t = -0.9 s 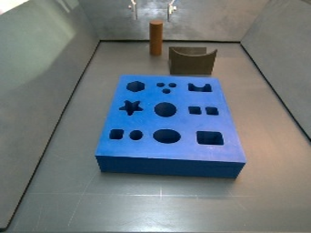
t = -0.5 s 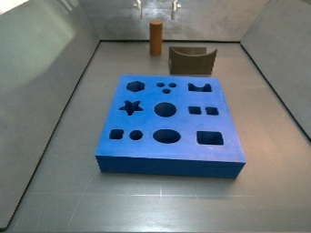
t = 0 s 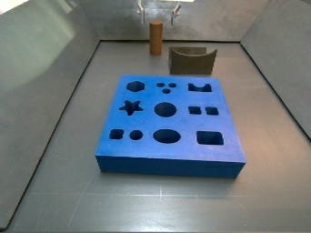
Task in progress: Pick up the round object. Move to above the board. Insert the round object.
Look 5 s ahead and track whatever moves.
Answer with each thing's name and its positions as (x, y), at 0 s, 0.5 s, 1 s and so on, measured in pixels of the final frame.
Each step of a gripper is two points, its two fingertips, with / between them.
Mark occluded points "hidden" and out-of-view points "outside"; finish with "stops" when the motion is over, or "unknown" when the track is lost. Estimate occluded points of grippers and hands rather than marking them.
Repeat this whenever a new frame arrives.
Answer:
brown cylinder: (156, 37) (156, 37) (157, 37) (159, 37) (160, 38) (154, 24) (150, 5) (150, 0) (151, 6) (150, 18) (152, 29)
gripper: (172, 24)/(146, 24) (172, 34)/(147, 32) (164, 35)/(153, 35) (166, 35)/(155, 35) (167, 36)/(156, 36) (161, 22)/(149, 21) (157, 1)/outside outside (161, 1)/outside (163, 12)/(143, 10) (165, 25)/(141, 24)

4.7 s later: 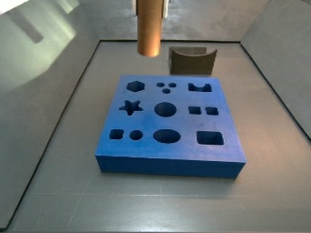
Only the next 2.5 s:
brown cylinder: (149, 23) (154, 33) (159, 44) (162, 59) (165, 74) (167, 87)
gripper: (163, 17)/(141, 16) (166, 27)/(141, 25) (175, 43)/(151, 42) (175, 73)/(154, 71) (179, 83)/(158, 81) (181, 85)/(160, 83)

